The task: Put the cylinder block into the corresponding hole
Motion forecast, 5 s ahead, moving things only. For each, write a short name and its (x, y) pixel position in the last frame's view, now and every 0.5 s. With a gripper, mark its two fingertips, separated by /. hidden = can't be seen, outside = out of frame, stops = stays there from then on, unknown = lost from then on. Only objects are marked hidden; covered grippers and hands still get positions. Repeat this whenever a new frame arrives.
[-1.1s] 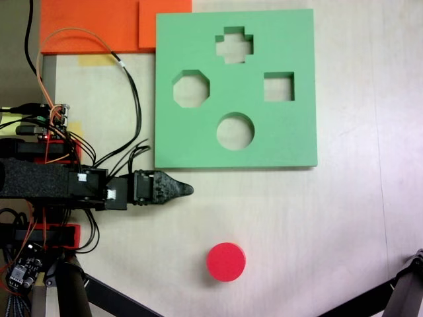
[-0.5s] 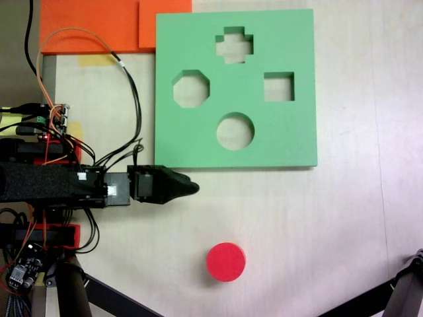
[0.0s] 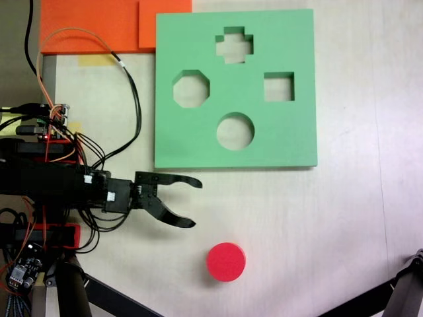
red cylinder block: (226, 262) (226, 262) (227, 261) (235, 248) (245, 192) (240, 145) (234, 125) stops
black robot gripper: (201, 186)/(194, 225) (219, 206)/(198, 254) (245, 239)/(217, 283) (254, 233)/(233, 275) (260, 172)/(252, 221) (247, 124)/(253, 171) (237, 104)/(249, 149) (238, 104)/(251, 147) (226, 102)/(239, 146) (217, 150)/(223, 167) (202, 183)/(203, 183)

